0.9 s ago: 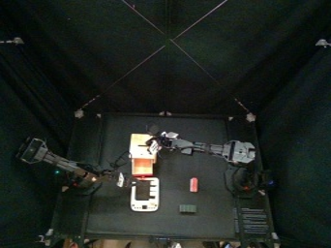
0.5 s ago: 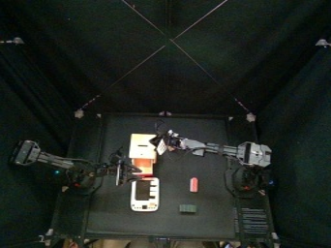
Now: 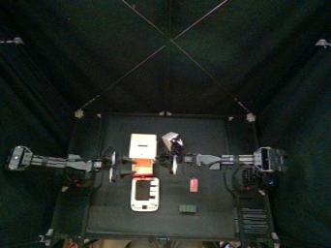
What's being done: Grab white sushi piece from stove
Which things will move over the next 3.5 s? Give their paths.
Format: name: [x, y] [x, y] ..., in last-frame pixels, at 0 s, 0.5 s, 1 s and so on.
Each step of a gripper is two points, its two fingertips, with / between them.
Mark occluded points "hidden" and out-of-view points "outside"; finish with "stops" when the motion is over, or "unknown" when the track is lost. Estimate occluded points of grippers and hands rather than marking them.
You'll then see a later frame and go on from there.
robot's right gripper: [156, 162]/[157, 156] [160, 180]/[161, 168] [157, 185]/[159, 173] [157, 186]/[158, 175] stops

